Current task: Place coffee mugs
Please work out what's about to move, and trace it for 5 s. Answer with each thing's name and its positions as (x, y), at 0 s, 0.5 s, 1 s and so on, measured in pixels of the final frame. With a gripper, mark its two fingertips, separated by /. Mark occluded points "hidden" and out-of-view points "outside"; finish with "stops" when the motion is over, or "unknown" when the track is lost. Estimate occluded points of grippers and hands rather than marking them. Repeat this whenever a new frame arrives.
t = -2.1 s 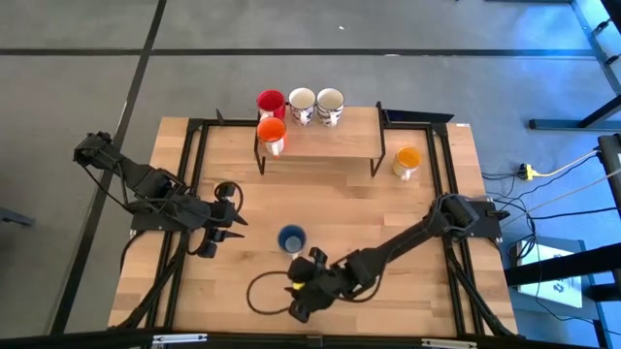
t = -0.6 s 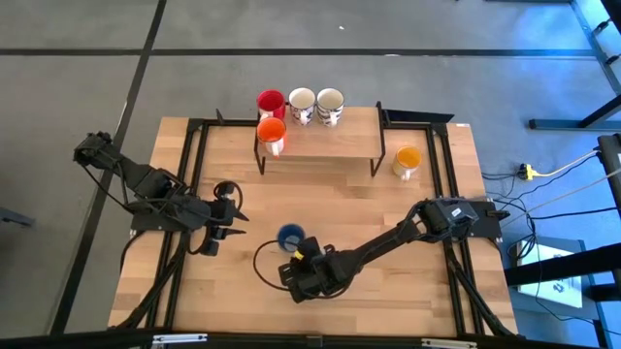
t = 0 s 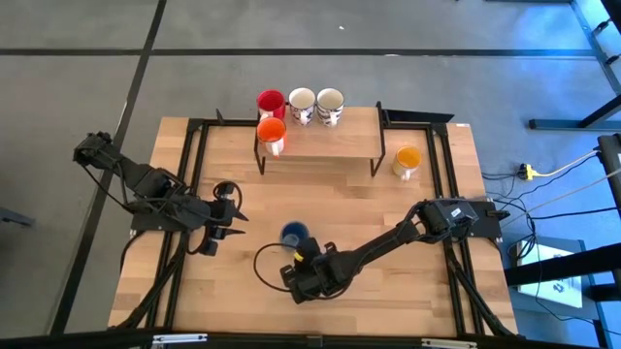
blue mug: (295, 238) (297, 213) (300, 188) (301, 164) (299, 146) (297, 136) stops
robot's left gripper: (248, 222)/(245, 232) (230, 207)/(227, 218) (221, 199)/(218, 210) (222, 197)/(219, 208) (222, 196)/(220, 207) (223, 194)/(220, 205) (223, 190)/(222, 201) stops
robot's right gripper: (296, 255)/(298, 254) (292, 248)/(294, 246) (302, 217)/(304, 216) (310, 176)/(312, 175) (310, 157)/(312, 156) (305, 151)/(307, 150) (304, 156)/(306, 155) (301, 154)/(306, 152) (299, 156)/(308, 153) (300, 153)/(313, 147) (330, 168)/(345, 161)

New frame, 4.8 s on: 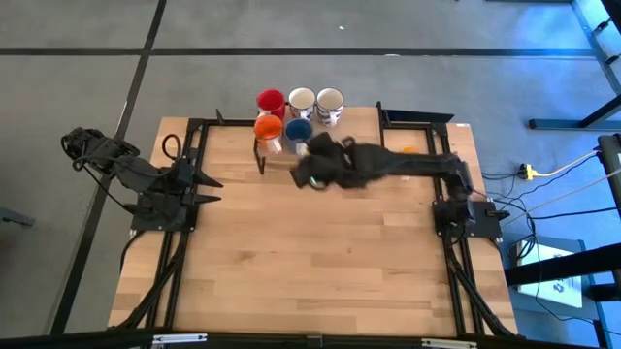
yellow mug: (407, 163) (407, 163) (407, 163) (407, 163) (407, 163) (406, 163) (404, 162) (398, 170) (388, 191) (371, 210) (344, 213)
robot's left gripper: (224, 188)/(222, 199) (232, 194)/(231, 205) (236, 181)/(237, 192) (239, 171)/(240, 181) stops
robot's right gripper: (304, 158)/(318, 151) (355, 181)/(370, 175) (399, 188)/(414, 187) (401, 185)/(415, 186) (398, 182)/(410, 183) (401, 178)/(409, 178) (404, 179)/(406, 179) (404, 182)/(406, 182) (400, 200)/(401, 200) (387, 222)/(388, 221) (361, 213)/(362, 212)

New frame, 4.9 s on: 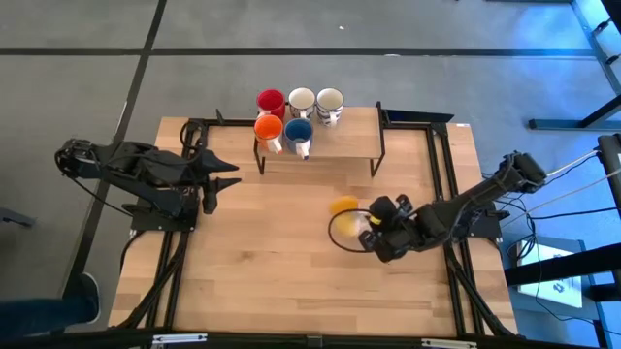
yellow mug: (347, 216) (329, 199) (310, 182) (296, 189) (287, 196) (297, 209) (307, 221) (305, 223) (303, 224) stops
robot's left gripper: (240, 169)/(242, 179) (229, 168)/(229, 179) (220, 166)/(219, 176) (232, 169)/(232, 180) (248, 179)/(248, 189) (250, 185)/(250, 196) (259, 192)/(260, 202) (268, 196)/(269, 206) (279, 202)/(281, 211) (285, 210)/(288, 217) (289, 212)/(292, 220)
robot's right gripper: (366, 217)/(367, 216) (340, 188)/(340, 188) (333, 171)/(333, 171) (319, 179)/(319, 179) (309, 179)/(309, 179) (314, 202)/(314, 202) (324, 211)/(324, 211) (323, 214)/(323, 214) (321, 214)/(321, 214) (320, 213)/(320, 213) (316, 216)/(316, 216)

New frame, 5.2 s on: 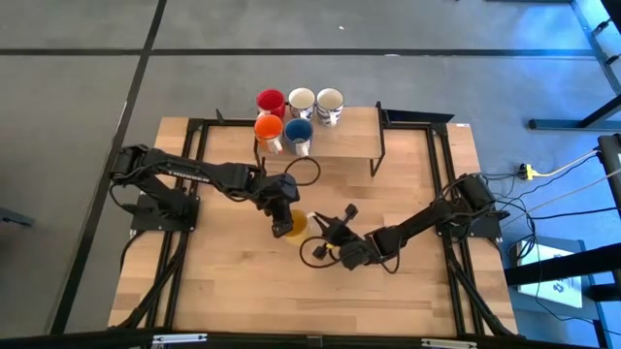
yellow mug: (298, 226) (292, 227) (286, 227) (279, 228) (277, 228) (277, 227) (287, 216) (311, 188) (329, 161) (336, 145) (332, 143)
robot's left gripper: (291, 215)/(293, 222) (290, 220)/(290, 220) (284, 217)/(285, 218) (283, 213)/(283, 214) (284, 215)/(284, 215) (284, 213)/(284, 213) (286, 206)/(283, 213) (257, 175)/(256, 185) (250, 169)/(250, 179) stops
robot's right gripper: (314, 216)/(314, 216) (308, 219)/(308, 219) (302, 241)/(308, 226) (300, 240)/(306, 221) (295, 233)/(299, 218) (292, 226)/(293, 223) (293, 221)/(294, 219) (323, 197)/(324, 195) (347, 162)/(349, 161) (345, 154)/(347, 153) (340, 155)/(342, 154)

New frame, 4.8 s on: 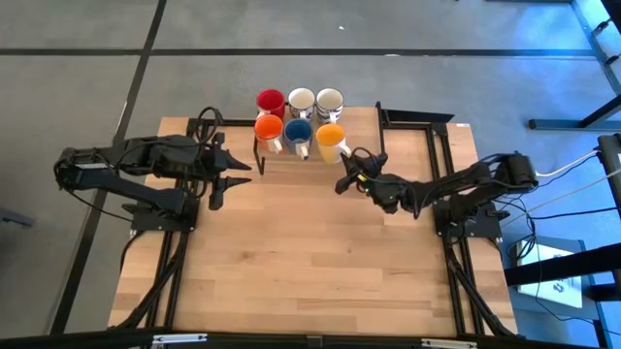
robot's right gripper: (342, 154)/(343, 153) (340, 155)/(342, 154) (341, 151)/(343, 150) (337, 151)/(339, 149) (334, 153)/(339, 150) (331, 155)/(339, 149) (328, 157)/(336, 151) (326, 159)/(333, 153) (327, 156)/(334, 149) (331, 152)/(338, 146) (322, 162)/(326, 154)

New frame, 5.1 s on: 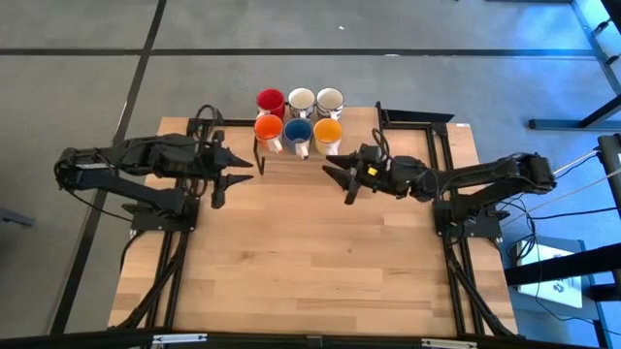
robot's left gripper: (253, 166)/(253, 176) (240, 174)/(240, 175) (236, 188)/(236, 188) (237, 178)/(237, 178) (228, 181)/(228, 181) (237, 192)/(237, 192) stops
robot's right gripper: (322, 166)/(326, 158) (329, 173)/(330, 168) (334, 182)/(334, 181) (334, 192)/(334, 192) (368, 189)/(368, 189) (375, 190)/(375, 190) stops

